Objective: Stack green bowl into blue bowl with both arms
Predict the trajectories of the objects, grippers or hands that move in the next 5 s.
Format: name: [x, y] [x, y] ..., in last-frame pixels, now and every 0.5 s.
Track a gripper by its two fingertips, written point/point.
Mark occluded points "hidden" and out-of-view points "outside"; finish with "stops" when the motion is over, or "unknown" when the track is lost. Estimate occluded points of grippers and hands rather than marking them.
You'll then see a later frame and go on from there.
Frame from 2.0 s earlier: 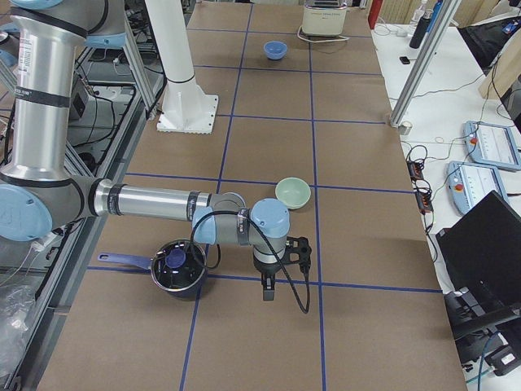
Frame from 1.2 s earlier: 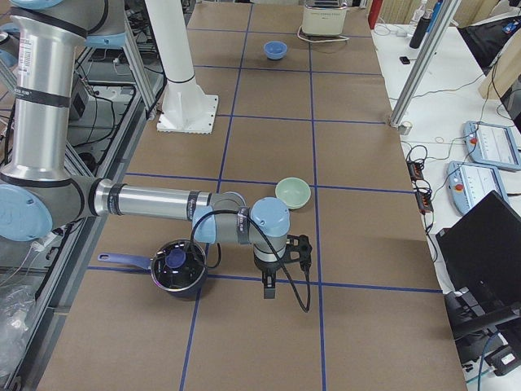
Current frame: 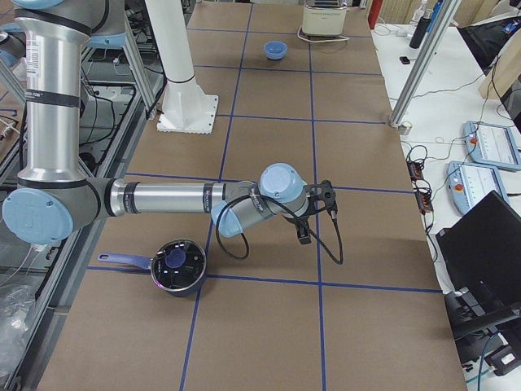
blue bowl: [275, 50] [275, 50] [275, 50] [276, 50] [277, 51] [278, 51] [287, 66] [286, 83] [282, 100] [279, 111] [278, 112]
robot's left gripper: outside [295, 13]/[291, 17] [288, 32]/[285, 38] [282, 43]/[278, 49] [278, 47]/[278, 47] [281, 47]/[280, 47] [292, 59]/[292, 59] [289, 88]/[289, 89] [285, 100]/[285, 101] [282, 104]/[282, 105] [281, 105]/[281, 106]
robot's right gripper: [301, 209]/[307, 236] [304, 198]/[309, 224] [302, 207]/[307, 230] stops

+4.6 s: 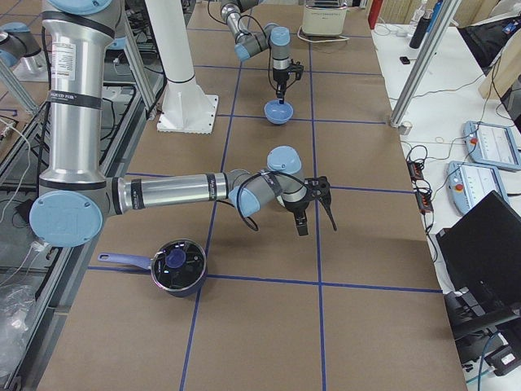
green bowl: [292, 193] [292, 193] [292, 193] [292, 193] [292, 193] [292, 193] [292, 193] [293, 195] [304, 174] [312, 152] [296, 128]
robot's left gripper: [282, 105]/[282, 105] [282, 105]/[281, 107] [289, 91]/[285, 98] [305, 49]/[300, 58] [319, 3]/[312, 11] outside outside outside outside outside outside
robot's right gripper: [302, 210]/[305, 233] [302, 210]/[306, 232] [305, 203]/[310, 225] [309, 188]/[317, 210] [300, 188]/[308, 209] [293, 188]/[301, 207] [291, 201]/[299, 216] [295, 205]/[297, 211] [300, 202]/[301, 203] [315, 161]/[315, 162] [297, 116]/[297, 117]

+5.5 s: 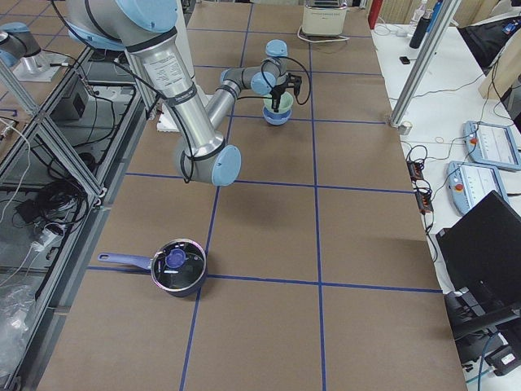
robot's right gripper: [277, 111]/[277, 111] [275, 114]/[275, 115] [275, 117]/[275, 118] [276, 119]/[276, 120] [276, 118]/[276, 120] [281, 111]/[280, 120] [308, 113]/[308, 129] [333, 156]/[339, 175] [310, 231]/[318, 255] [278, 269]/[281, 298] [277, 271]/[278, 301]

